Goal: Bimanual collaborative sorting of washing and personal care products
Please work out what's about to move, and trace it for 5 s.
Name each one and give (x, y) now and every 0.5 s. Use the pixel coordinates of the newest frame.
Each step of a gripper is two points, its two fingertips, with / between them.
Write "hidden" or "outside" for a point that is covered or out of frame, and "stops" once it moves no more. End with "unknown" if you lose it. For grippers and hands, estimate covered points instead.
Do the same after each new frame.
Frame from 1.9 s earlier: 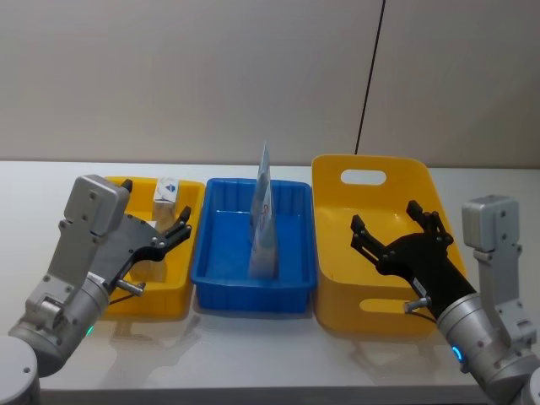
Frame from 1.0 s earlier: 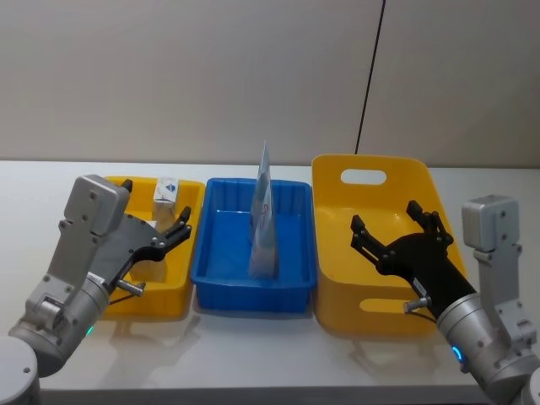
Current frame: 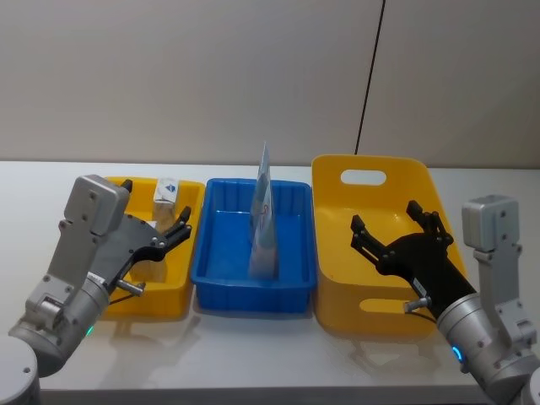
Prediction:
robot's left gripper: (131, 183)/(185, 210) (130, 183)/(185, 210) (130, 188)/(183, 213) (122, 199)/(175, 218) (118, 211)/(170, 225) (120, 228)/(171, 241) (113, 227)/(164, 240) (106, 228)/(158, 237) (113, 230)/(163, 238) (114, 232)/(164, 240) (115, 235)/(164, 244)

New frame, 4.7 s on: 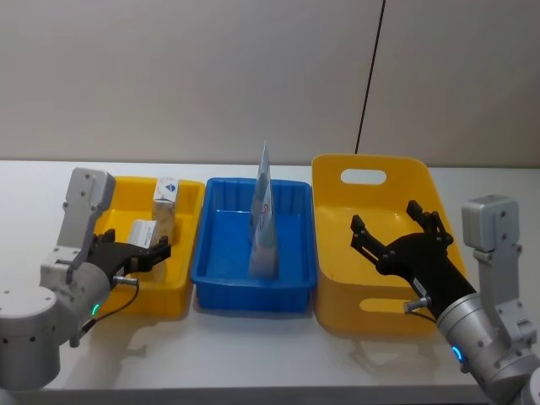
white tissue pack: (147, 251) (147, 251) (146, 251) (145, 250) (144, 249) (151, 232) (157, 215) (176, 206) (201, 204) (232, 213) (254, 229)
robot's left gripper: (113, 233)/(163, 242) (115, 236)/(165, 245) (120, 238)/(160, 246) (129, 241)/(150, 245) (131, 238)/(150, 243) (139, 215)/(157, 222) (147, 195)/(164, 206) (164, 182)/(178, 198) (195, 174)/(206, 193) (227, 181)/(235, 203) (250, 201)/(255, 225)

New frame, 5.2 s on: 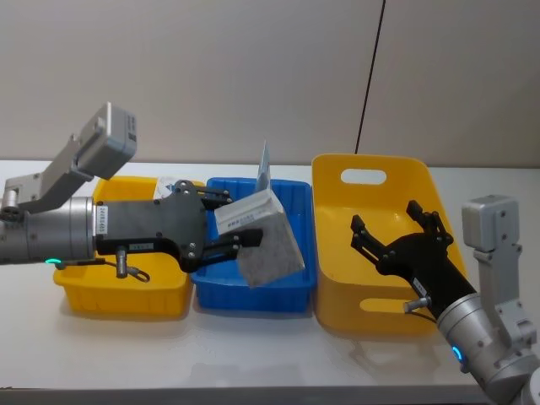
white tissue pack: (260, 238) (269, 258) (273, 266) stops
robot's left gripper: (255, 209)/(260, 233) (266, 229)/(269, 254) (270, 236)/(272, 262) stops
robot's right gripper: (356, 218)/(411, 202) (356, 218)/(411, 202) (356, 218)/(411, 202) (356, 218)/(411, 202) (346, 220)/(398, 199) (338, 233)/(384, 202) (341, 260)/(375, 215) (352, 296)/(370, 237) (350, 306)/(361, 242) (333, 303)/(346, 240) (311, 304)/(324, 243)

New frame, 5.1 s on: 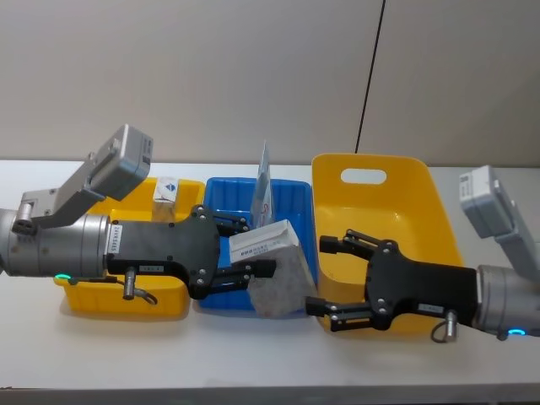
white tissue pack: (274, 269) (274, 269) (274, 269) (275, 270) (275, 271) (278, 270) (290, 269) (328, 253) (359, 229) (381, 218) (402, 208)
robot's left gripper: (271, 240)/(273, 265) (271, 240)/(273, 265) (271, 240)/(273, 265) (271, 240)/(273, 265) (271, 240)/(273, 265) (272, 227)/(276, 279) (270, 220)/(275, 287) stops
robot's right gripper: (306, 302)/(320, 241) (286, 295)/(300, 237) (273, 302)/(286, 244) (271, 299)/(279, 258) (273, 290)/(277, 269) (274, 293)/(279, 272) (290, 289)/(296, 269) (326, 272)/(335, 254) (355, 246)/(367, 232) (377, 228)/(393, 218) (397, 219)/(415, 213)

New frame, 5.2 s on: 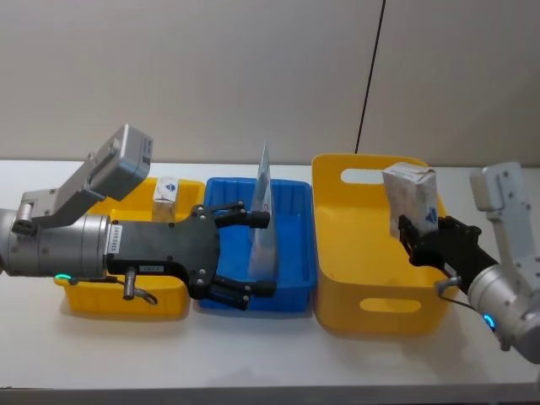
white tissue pack: (411, 204) (415, 206) (407, 219) (392, 239) stops
robot's right gripper: (405, 217)/(425, 212) (411, 217)/(431, 214) (406, 216)/(430, 212) (393, 218)/(442, 210) (385, 218)/(440, 208) (363, 215)/(417, 203) (330, 217)/(383, 202) (297, 224)/(349, 207) (277, 230)/(327, 210) (268, 226)/(317, 206) (256, 230)/(304, 209)

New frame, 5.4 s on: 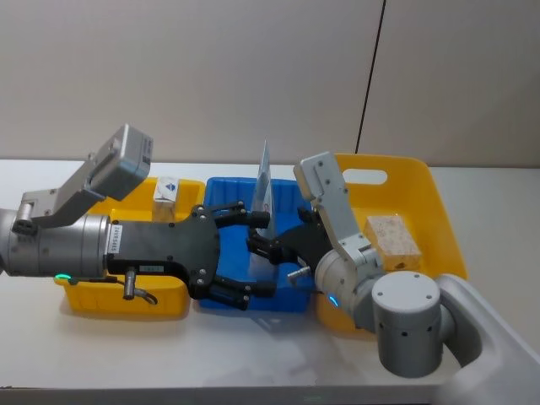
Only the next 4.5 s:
blue and white refill pouch: (264, 233) (265, 233) (266, 233) (269, 234) (281, 226) (300, 184) (335, 138) (379, 96) (396, 100) (395, 231)
robot's right gripper: (250, 229)/(298, 208) (248, 225)/(295, 204) (257, 219)/(284, 207) (269, 215)/(275, 212) (279, 205)/(282, 204) (306, 155)/(309, 154) (356, 85)/(360, 84) (401, 56)/(405, 55) (417, 49)/(421, 49) (411, 46)/(432, 44)

